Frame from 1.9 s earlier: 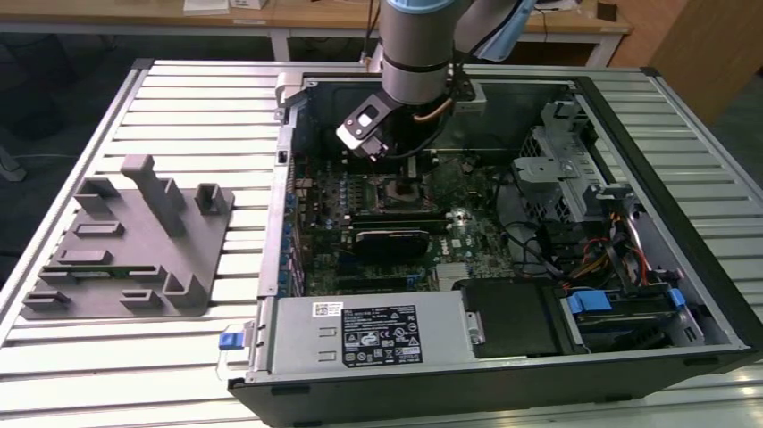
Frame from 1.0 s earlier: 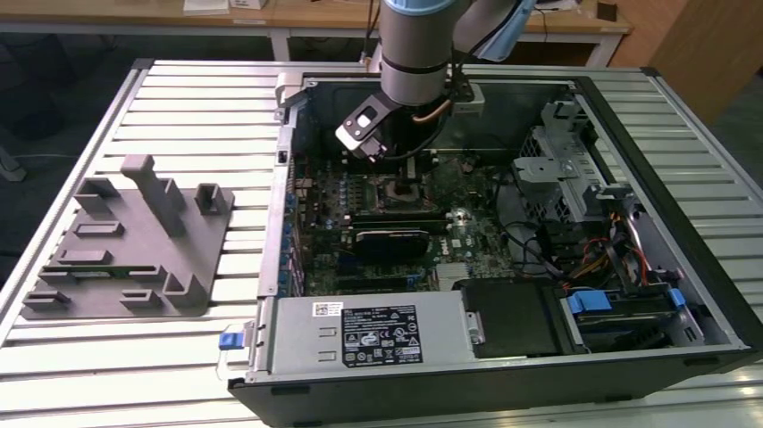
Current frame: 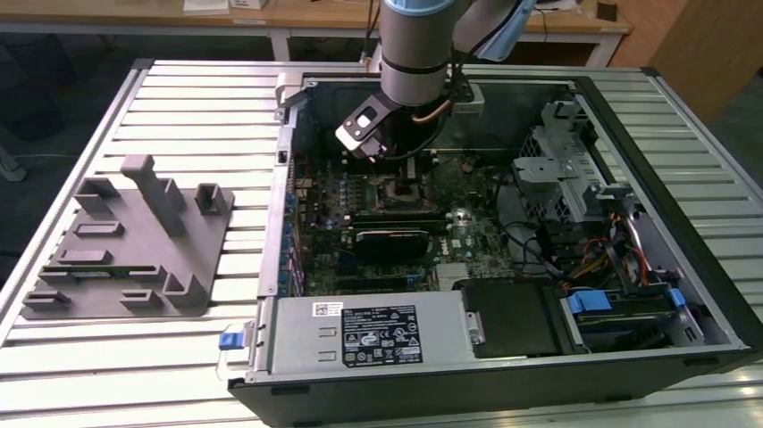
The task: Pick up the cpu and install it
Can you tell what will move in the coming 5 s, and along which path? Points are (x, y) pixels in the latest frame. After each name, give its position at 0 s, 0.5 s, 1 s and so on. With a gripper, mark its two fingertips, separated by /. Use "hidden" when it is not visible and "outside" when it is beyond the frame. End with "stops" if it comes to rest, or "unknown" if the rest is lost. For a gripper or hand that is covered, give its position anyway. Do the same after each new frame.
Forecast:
gripper: (401, 192)/(401, 192) (402, 190)/(402, 189) (402, 186)/(402, 186) (403, 180)/(403, 180) (404, 174)/(404, 174) (404, 170)/(404, 170) (404, 169)/(404, 169) (404, 169)/(404, 169) (404, 169)/(404, 168) (405, 165)/(405, 164) (406, 160)/(406, 159)

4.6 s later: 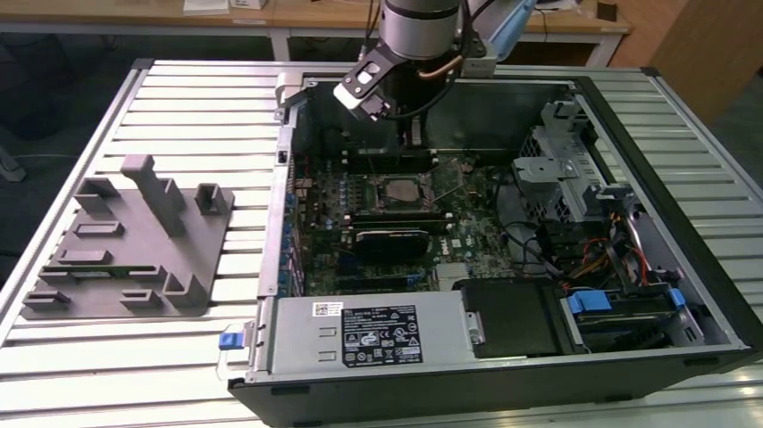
gripper: (405, 163)/(405, 163) (406, 159)/(406, 159) (406, 157)/(406, 156) (407, 157)/(407, 156) (411, 156)/(411, 156) (418, 156)/(418, 156) (426, 156)/(426, 155) (435, 155)/(435, 155) (444, 155)/(444, 155) (452, 155)/(452, 155) (461, 155)/(461, 155)

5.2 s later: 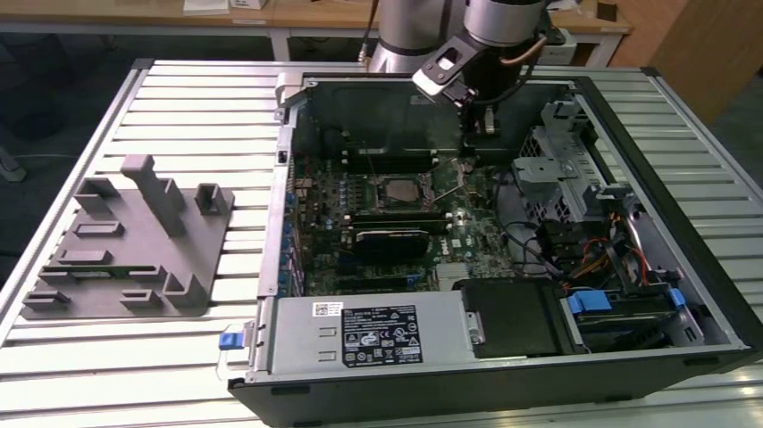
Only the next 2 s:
gripper: (464, 155)/(464, 155) (473, 155)/(473, 154) (480, 157)/(480, 157) (480, 161)/(480, 161) (479, 166)/(479, 166)

